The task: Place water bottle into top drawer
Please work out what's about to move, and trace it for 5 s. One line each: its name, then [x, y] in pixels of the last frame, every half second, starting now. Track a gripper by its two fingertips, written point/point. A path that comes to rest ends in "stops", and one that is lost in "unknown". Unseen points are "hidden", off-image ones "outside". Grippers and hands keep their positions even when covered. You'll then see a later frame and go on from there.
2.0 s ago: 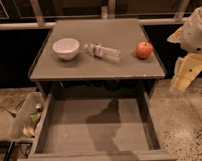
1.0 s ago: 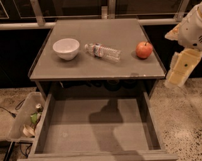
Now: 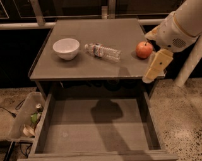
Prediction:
robot gripper: [146, 80]/[146, 36] [127, 72]/[126, 31] [116, 67]/[116, 30] [111, 66]/[113, 32] [108, 63]/[114, 34] [103, 61]/[111, 33] [99, 62]/[109, 35] [100, 64]/[109, 39] [100, 66]/[109, 44] [101, 63]/[108, 45] [102, 60]/[108, 46]

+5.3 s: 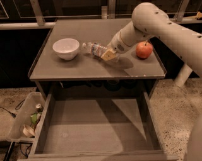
clear plastic water bottle: [102, 52] [104, 52] [108, 54] [115, 59] [122, 71] [124, 85] [118, 97] [117, 98] [111, 104] [105, 111] [102, 114]
robot gripper: [103, 58]/[107, 47] [105, 60]/[111, 46] [111, 63]/[116, 48] [119, 69]/[123, 53] [124, 81]/[129, 65] [125, 95]/[130, 80] [120, 107]/[125, 92] [119, 107]/[124, 92] [114, 113]/[118, 98] [108, 119]/[111, 105] [105, 123]/[109, 109]

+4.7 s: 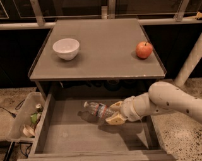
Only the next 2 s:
clear plastic water bottle: [104, 112] [101, 115] [99, 118] stops
robot gripper: [107, 120]/[110, 107] [104, 124]/[108, 111] [101, 127]/[106, 114] stops

